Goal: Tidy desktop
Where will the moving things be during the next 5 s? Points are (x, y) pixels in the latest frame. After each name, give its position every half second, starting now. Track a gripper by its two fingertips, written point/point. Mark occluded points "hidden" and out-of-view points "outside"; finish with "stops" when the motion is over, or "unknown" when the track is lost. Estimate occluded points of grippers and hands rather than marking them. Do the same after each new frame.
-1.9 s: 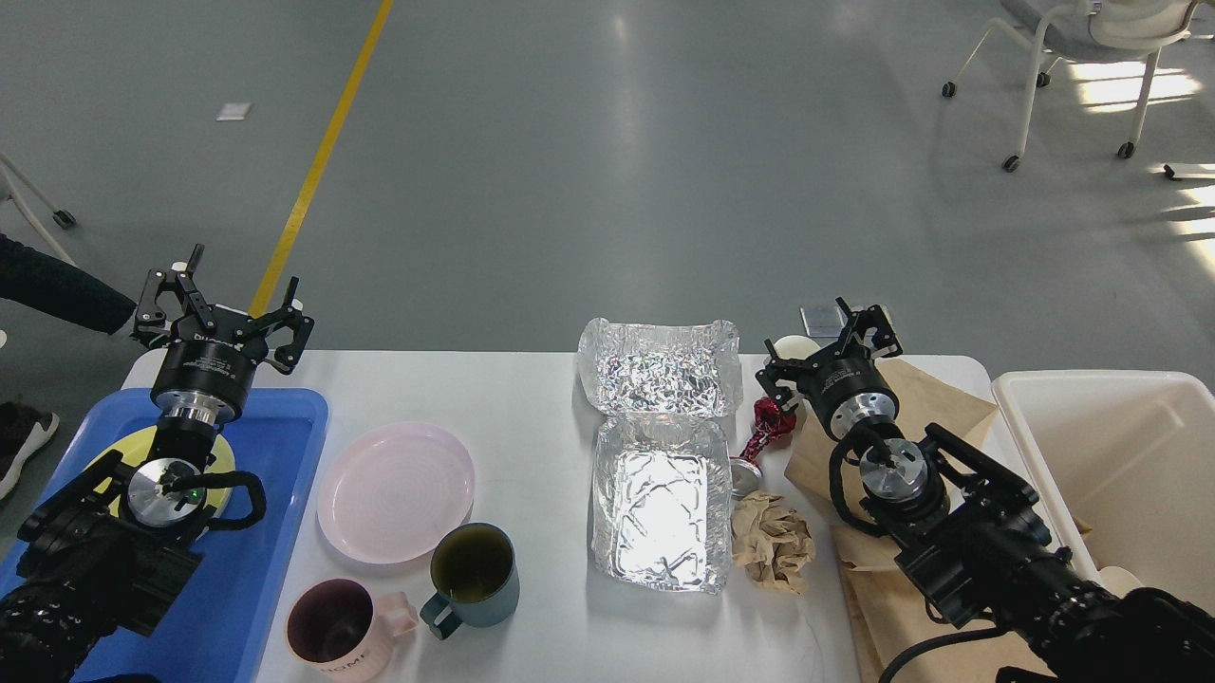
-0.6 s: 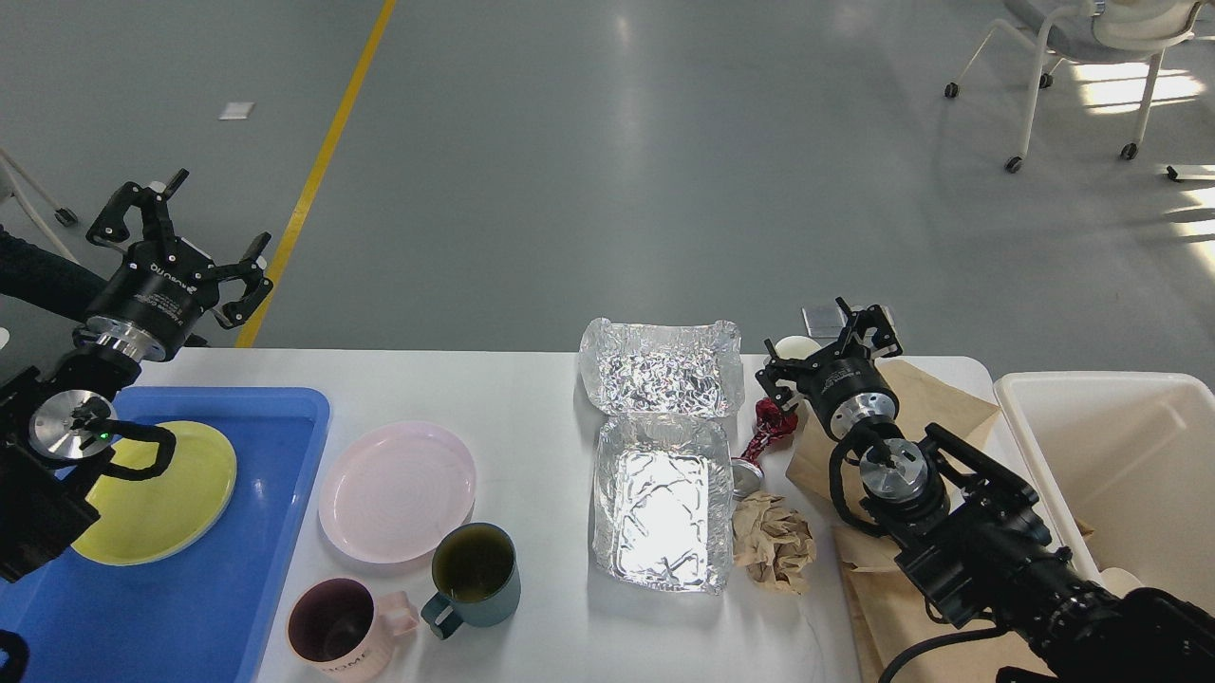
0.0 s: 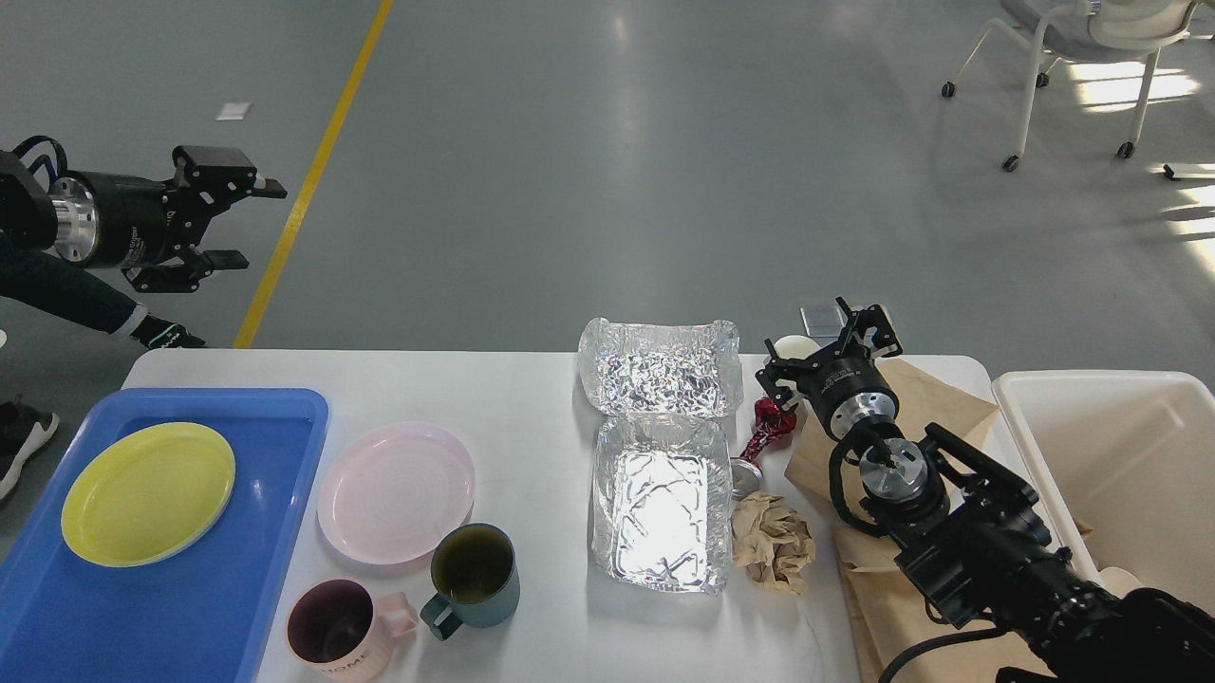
robot's left gripper: (286, 199)/(245, 259) (330, 327)/(247, 348) (354, 384)/(267, 368) (444, 505)/(367, 485) (477, 521)/(405, 498) (485, 534)/(416, 513) (494, 530)/(425, 509) (505, 527)/(435, 507) (493, 524)/(424, 504) (483, 552)/(412, 531) (483, 547)/(423, 529)

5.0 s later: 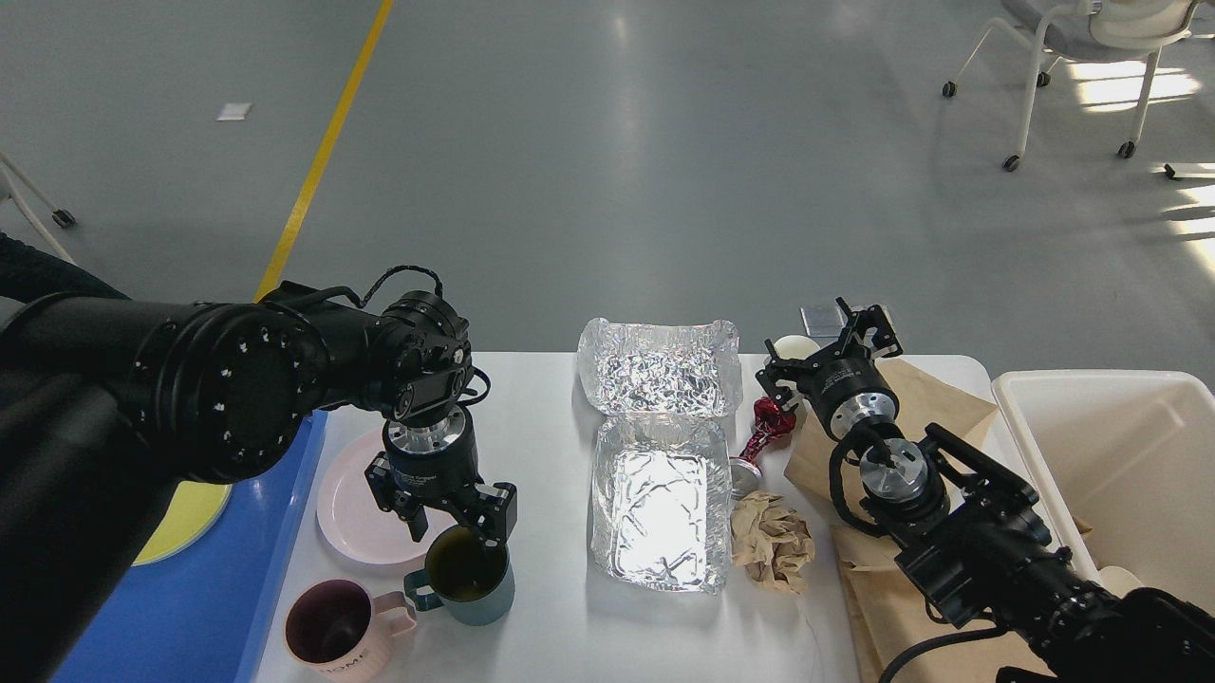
dark teal mug: (465, 575) (467, 575) (479, 573) (498, 541) (393, 481) (212, 486) (52, 565) (12, 600) (29, 588) (43, 603) (57, 618)
robot's left gripper: (483, 546)/(423, 529) (481, 554)/(424, 538) (453, 543)/(444, 540) (465, 512)/(465, 512) (389, 407)/(389, 407) (132, 454)/(132, 454) outside outside outside outside (28, 612)/outside

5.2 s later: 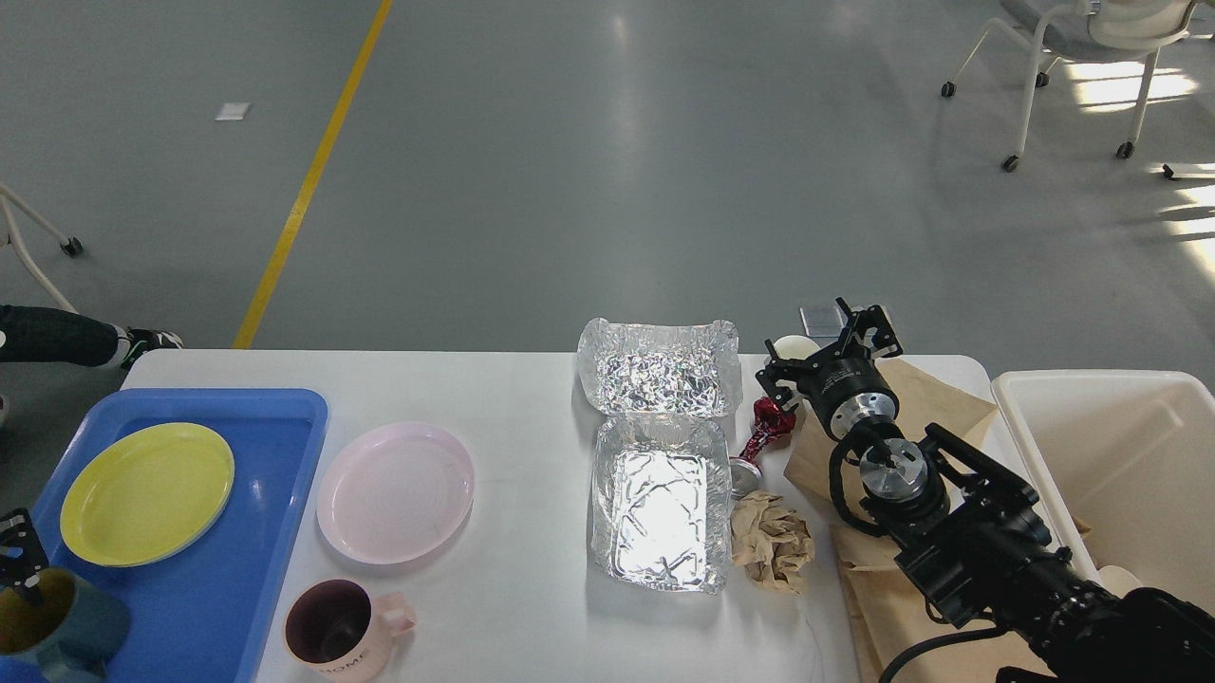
pink mug: (346, 630) (346, 630) (346, 630) (346, 630) (346, 630) (346, 630) (346, 630) (346, 630) (345, 632) (346, 631) (363, 501)
robot's left gripper: (32, 595)/outside (32, 528)/outside (236, 481)/(144, 475) (316, 535)/(235, 509) (313, 619)/(232, 596) (305, 640)/(224, 618) (322, 613)/(245, 593) (313, 633)/(259, 620) (297, 622)/(284, 619) (291, 632)/(291, 632) (316, 470)/(316, 470)

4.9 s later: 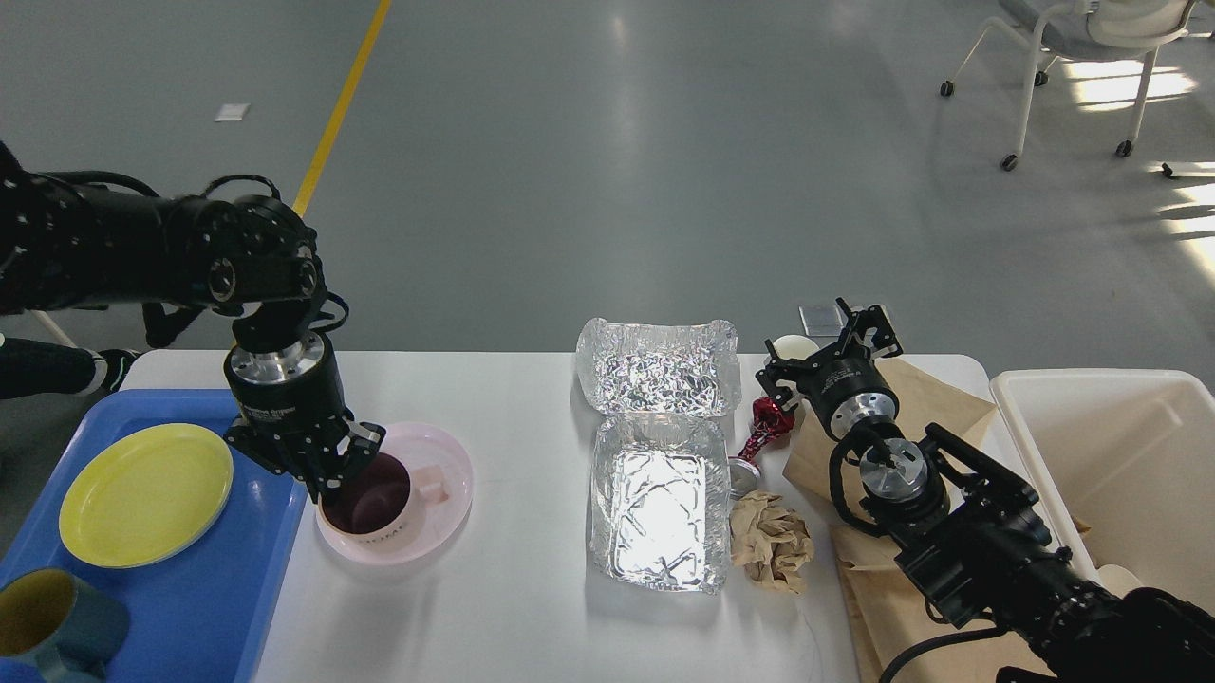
pink mug: (378, 501) (239, 498) (170, 560) (140, 607) (157, 607) stops
robot's left gripper: (323, 485)/(323, 485) (192, 492)/(192, 492) (95, 587)/(95, 587) (79, 629)/(77, 630) (114, 622)/(79, 639) (148, 560)/(51, 604) (171, 494)/(71, 526) (296, 450)/(209, 469) (344, 482)/(264, 503) (353, 503)/(274, 520) (384, 499)/(307, 508)

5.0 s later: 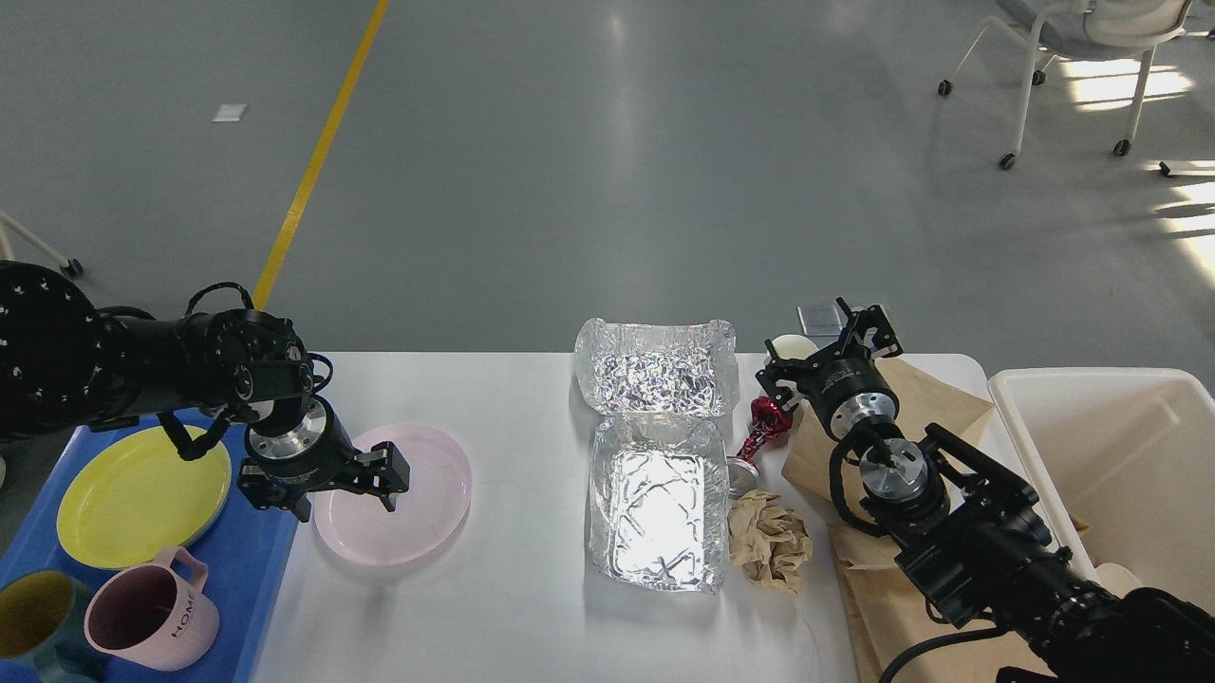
robot's left gripper: (385, 499)/(307, 508) (397, 512)/(319, 522) (361, 512)/(281, 514) (371, 514)/(300, 491) (436, 524)/(370, 498) (471, 512)/(405, 494) (418, 517)/(349, 533) (369, 495)/(304, 528) (388, 508)/(329, 549) (381, 532)/(321, 576) (377, 537)/(326, 574)

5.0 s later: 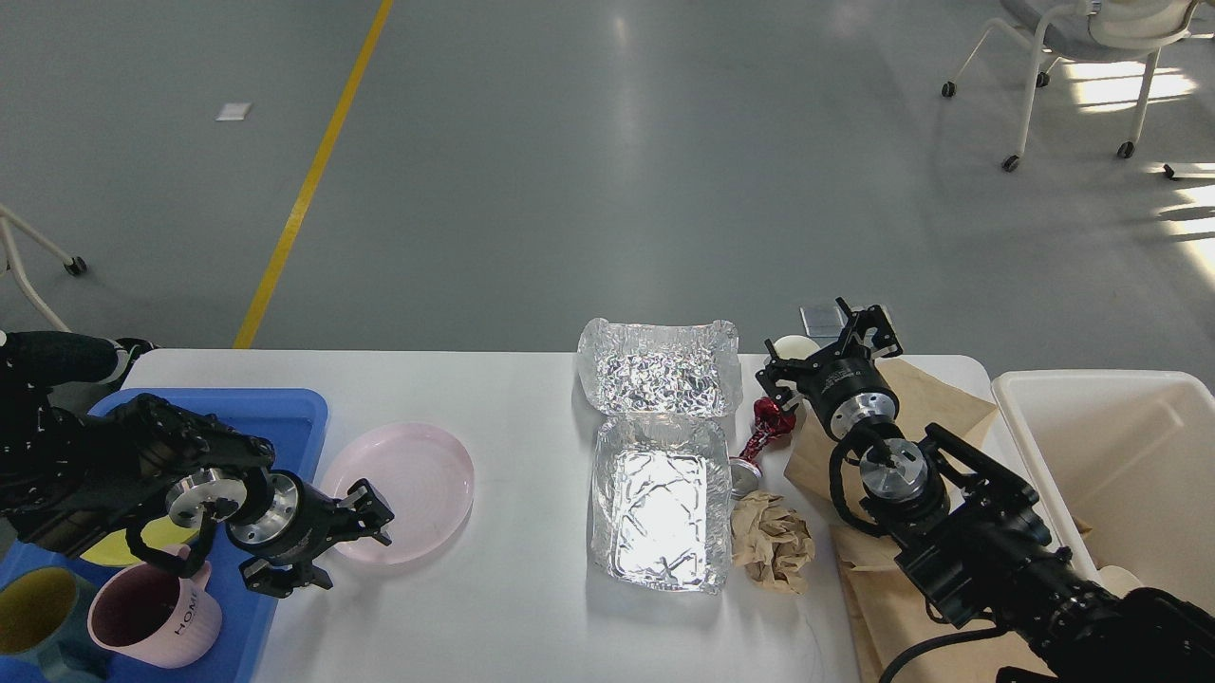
pink plate: (395, 493) (395, 493) (395, 493) (395, 493) (395, 493) (395, 494) (393, 505) (435, 551) (428, 521) (338, 449) (262, 417)
robot's left gripper: (377, 537)/(326, 573) (371, 525)/(320, 561) (365, 527)/(322, 557) (365, 532)/(326, 558) (360, 536)/(327, 558) (357, 544)/(331, 562) (346, 564)/(333, 572) (354, 584)/(350, 587) (357, 557)/(357, 557) (254, 476)/(254, 476) (133, 459)/(133, 459)

